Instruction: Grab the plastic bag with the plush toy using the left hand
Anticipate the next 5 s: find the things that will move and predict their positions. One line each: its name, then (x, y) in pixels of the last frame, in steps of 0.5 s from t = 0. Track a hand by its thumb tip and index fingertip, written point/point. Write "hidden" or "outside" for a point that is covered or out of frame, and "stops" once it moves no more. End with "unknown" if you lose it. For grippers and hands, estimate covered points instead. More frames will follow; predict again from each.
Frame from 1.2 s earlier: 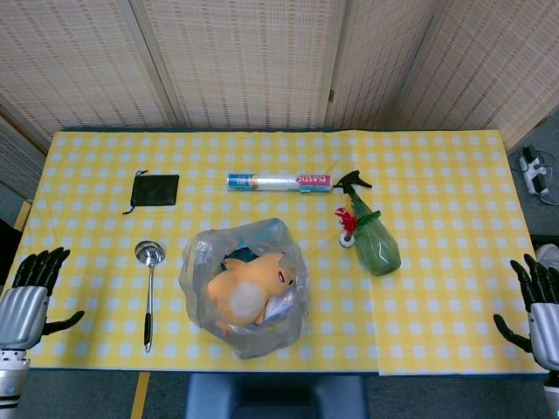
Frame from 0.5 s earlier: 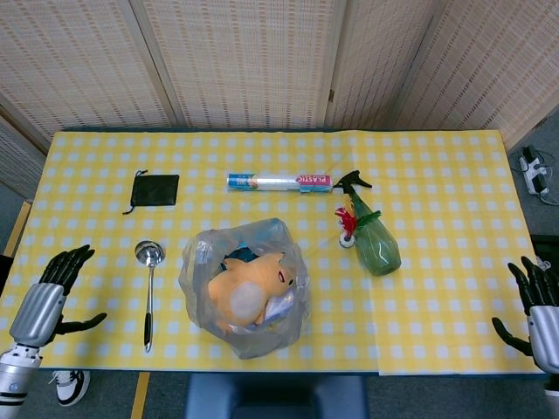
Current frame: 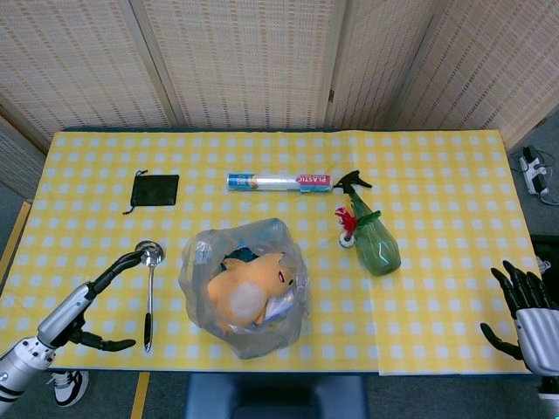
left robot hand: (135, 342)/(144, 251) (159, 338)/(183, 242) (174, 340)/(202, 245) (200, 347)/(240, 259) (221, 348)/(273, 274) (237, 346)/(281, 275) (243, 348)/(287, 290) (255, 351)/(303, 296) (269, 365)/(324, 303) (281, 377)/(335, 324) (276, 352)/(303, 327)
right robot hand: (482, 324)/(492, 269) (478, 332)/(485, 276) (479, 332)/(486, 275) (482, 332)/(490, 275) (482, 332)/(491, 276) (484, 331)/(493, 275) (485, 331)/(494, 275) (486, 333)/(496, 276) (490, 334)/(502, 278) stops

